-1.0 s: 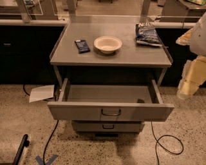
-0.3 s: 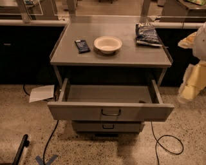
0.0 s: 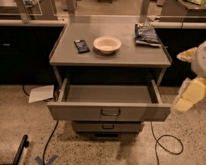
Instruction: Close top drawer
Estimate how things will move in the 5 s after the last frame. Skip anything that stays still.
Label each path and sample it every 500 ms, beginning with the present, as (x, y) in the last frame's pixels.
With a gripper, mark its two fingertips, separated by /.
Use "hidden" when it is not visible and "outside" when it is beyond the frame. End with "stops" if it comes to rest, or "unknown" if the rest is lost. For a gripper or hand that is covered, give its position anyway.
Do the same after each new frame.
gray drawer with metal handle: (110, 99) (110, 99) (110, 99) (110, 99) (110, 99) (110, 99) (110, 99) (110, 99) (110, 99) (110, 97) (110, 94)
white gripper with yellow fingers: (177, 56)/(174, 112) (164, 81)/(150, 127) (149, 95)/(129, 133) (145, 98)/(131, 123) (138, 106)/(134, 113) (137, 110)/(137, 112) (140, 116)/(140, 118) (141, 120)/(141, 121) (140, 118)/(140, 120) (138, 115)/(137, 116) (137, 110)/(136, 111)

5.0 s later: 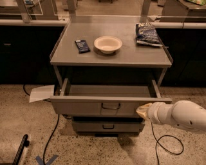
gray drawer with metal handle: (110, 94) (110, 90) (110, 87) (110, 86) (110, 84) (110, 81) stops
white gripper with yellow fingers: (137, 110)/(136, 111) (138, 103)/(137, 104) (140, 97)/(139, 99) (140, 96)/(139, 98) (141, 93)/(141, 94) (141, 89)/(141, 91) (141, 88)/(141, 90) (143, 90)/(142, 92) (147, 94)/(146, 96) (146, 95)/(146, 97) (151, 92)/(143, 101)

